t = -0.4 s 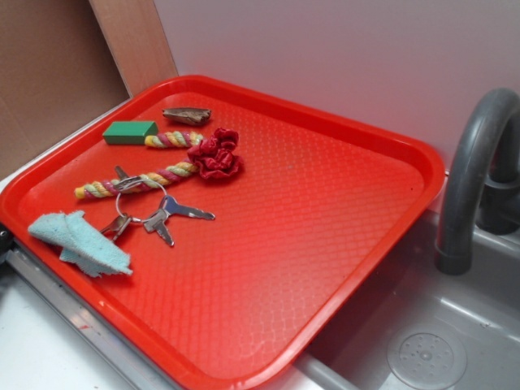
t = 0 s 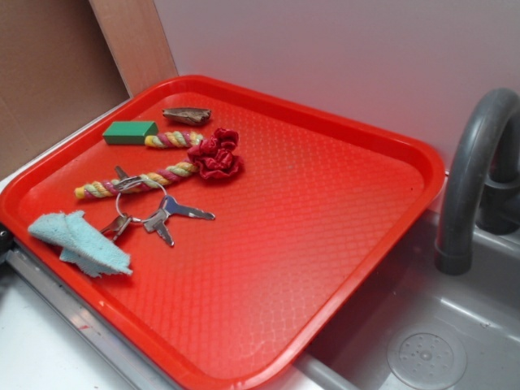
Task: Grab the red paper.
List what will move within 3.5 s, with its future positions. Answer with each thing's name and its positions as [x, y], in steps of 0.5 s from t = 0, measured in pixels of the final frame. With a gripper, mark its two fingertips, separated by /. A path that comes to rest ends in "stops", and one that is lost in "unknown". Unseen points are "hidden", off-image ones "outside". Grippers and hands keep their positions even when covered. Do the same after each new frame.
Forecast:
robot's right gripper: outside outside outside/[39, 18] [138, 49]/[111, 82] [177, 86]/[152, 120] [213, 110]/[197, 141] [213, 128]/[197, 158] [207, 134]/[196, 159]

